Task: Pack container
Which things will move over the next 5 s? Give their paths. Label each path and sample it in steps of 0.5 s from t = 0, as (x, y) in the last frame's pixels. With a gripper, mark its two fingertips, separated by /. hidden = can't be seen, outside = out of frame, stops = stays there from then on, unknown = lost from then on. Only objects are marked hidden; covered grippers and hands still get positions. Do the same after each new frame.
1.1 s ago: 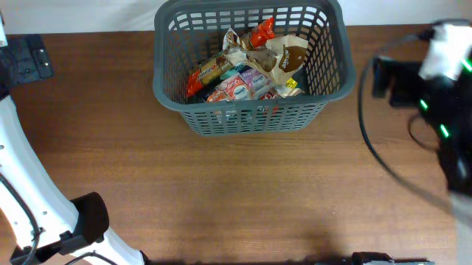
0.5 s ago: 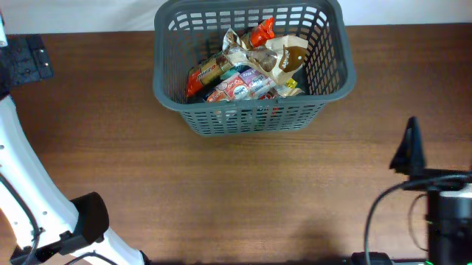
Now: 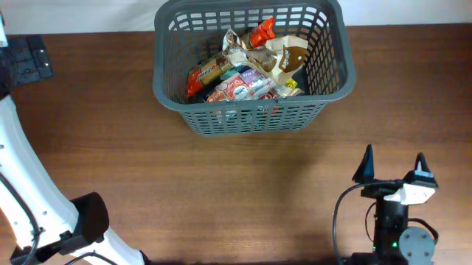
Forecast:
robot's left gripper: outside/(37, 58) outside/(37, 58) outside/(37, 58) outside/(42, 63) (42, 97)/(103, 91) (115, 153)/(160, 156) (133, 161)/(172, 166) stops
robot's right gripper: (371, 146)/(417, 153) (363, 151)/(406, 158) (358, 155)/(399, 162) stops

